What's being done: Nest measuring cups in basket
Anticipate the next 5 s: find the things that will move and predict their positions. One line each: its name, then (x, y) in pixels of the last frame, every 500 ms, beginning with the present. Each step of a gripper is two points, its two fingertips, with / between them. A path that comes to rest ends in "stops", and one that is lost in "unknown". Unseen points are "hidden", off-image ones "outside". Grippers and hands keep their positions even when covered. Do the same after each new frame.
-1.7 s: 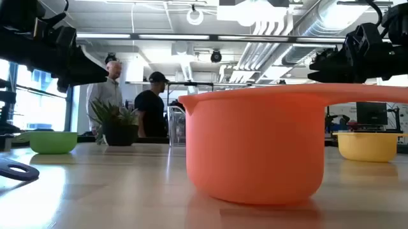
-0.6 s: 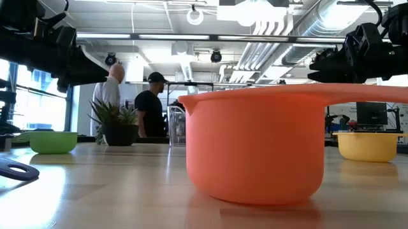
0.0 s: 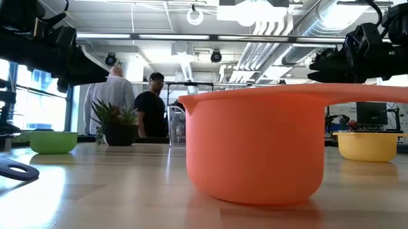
robot's left gripper: (108, 79)/(109, 75) (108, 79)/(109, 75) (107, 79)/(109, 75) (108, 79)/(109, 75) (107, 80)/(109, 74) (108, 78)/(110, 72) (112, 40)/(111, 31) (121, 5)/outside outside (161, 14)/(164, 1) outside
robot's right gripper: (309, 70)/(307, 78) (308, 70)/(307, 78) (309, 70)/(307, 78) (309, 70)/(307, 78) (309, 70)/(307, 78) (308, 69)/(307, 78) (315, 27)/(312, 39) (329, 16)/(327, 28) (331, 26)/(330, 37) (334, 33)/(333, 44) (334, 34)/(333, 45)

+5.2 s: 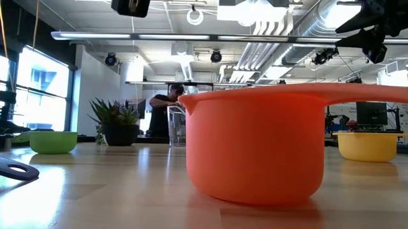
orange measuring cup: (260, 141) (260, 141) (260, 141) (260, 141) (259, 140) (251, 139) (234, 115) (183, 122) (180, 128) (189, 138) (190, 138)
robot's left gripper: outside outside (199, 46)/(215, 28) (187, 68)/(204, 50) (192, 110)/(211, 96) (187, 138)/(206, 127) (196, 131)/(197, 130) (156, 117)/(157, 117) (162, 121)/(162, 121) (166, 122)/(169, 122) (164, 121)/(172, 121)
robot's right gripper: (334, 36)/(334, 47) (338, 48)/(339, 59) stops

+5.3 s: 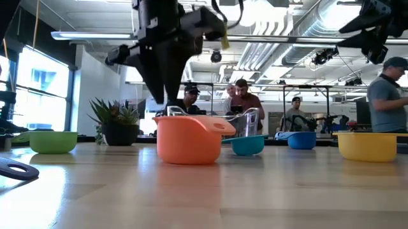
red measuring cup: hidden hidden hidden hidden hidden hidden hidden hidden hidden (355, 72) (264, 37)
robot's left gripper: (161, 104)/(171, 102) (171, 45)/(177, 40) (153, 22)/(158, 17) (132, 25)/(134, 22) (132, 23)/(134, 20) (136, 21)/(138, 18) (136, 21)/(139, 17) (136, 21)/(139, 17) (134, 20)/(136, 15) (124, 8)/(125, 3) (87, 36)/(86, 30)
robot's right gripper: (338, 33)/(336, 45) (337, 3)/(332, 20) outside/(321, 9) (351, 6)/(350, 25) outside outside outside outside outside (334, 53)/(334, 53) (232, 17)/(232, 17)

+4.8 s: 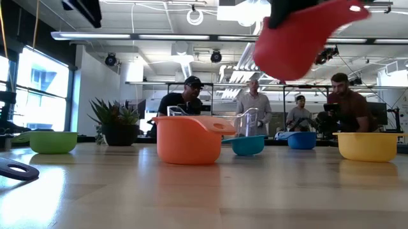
red measuring cup: (296, 39) (216, 33) (196, 80) (197, 95) (198, 100) (196, 132) stops
robot's left gripper: (100, 27)/(101, 21) (75, 44)/(74, 39) (72, 43)/(71, 38) (73, 43)/(72, 38) (73, 43)/(72, 38) (73, 43)/(72, 38) (73, 43)/(71, 38) (74, 43)/(73, 38) (79, 45)/(78, 40) (105, 51)/(108, 48) (125, 51)/(129, 49)
robot's right gripper: (267, 31)/(268, 31) (198, 23)/(198, 23) (177, 72)/(177, 72) (177, 88)/(177, 88) (177, 94)/(177, 94) (172, 101)/(180, 104) (193, 85)/(202, 88) (223, 60)/(230, 61) (268, 61)/(274, 61) (305, 84)/(311, 84) (310, 114)/(321, 114)

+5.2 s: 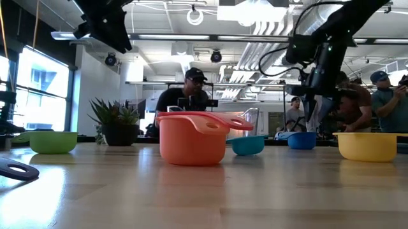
blue measuring cup: (300, 140) (300, 140) (303, 140) (300, 127) (278, 90) (237, 46) (210, 39) (200, 63) (201, 88) (202, 103) (201, 121)
robot's left gripper: (126, 52)/(131, 50) (127, 54)/(131, 52) (127, 54)/(131, 52) (127, 55)/(131, 52) (127, 54)/(129, 51) (125, 52)/(126, 47) (119, 44)/(120, 39) stops
robot's right gripper: (307, 122)/(318, 123) (308, 136)/(318, 136) (314, 140)/(315, 140) (310, 127)/(310, 127) (286, 91)/(286, 91) (245, 54)/(245, 54) (203, 55)/(203, 55) (204, 86)/(204, 86) (206, 102)/(206, 102) (207, 111)/(207, 111) (205, 109)/(209, 112)

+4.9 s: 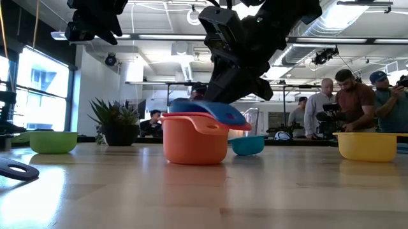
yellow measuring cup: (368, 146) (368, 146) (368, 146) (368, 146) (368, 146) (368, 146) (368, 146) (363, 143) (333, 126) (278, 96) (235, 73)
robot's left gripper: (117, 44)/(120, 37) (117, 44)/(120, 37) (117, 44)/(120, 37) (118, 44)/(119, 37) (117, 43)/(120, 37) (118, 44)/(121, 38) (119, 45)/(123, 39) (120, 46)/(123, 40) (120, 46)/(123, 40) (122, 47)/(124, 42) (112, 57)/(115, 53)
robot's right gripper: (205, 109)/(209, 112) (217, 90)/(221, 93) (275, 80)/(278, 81) (345, 90)/(346, 90) (373, 95)/(374, 96) (377, 108)/(373, 111) (369, 138)/(364, 137) (362, 141)/(362, 141) (322, 111)/(322, 111) (260, 65)/(260, 65) (208, 56)/(208, 56)

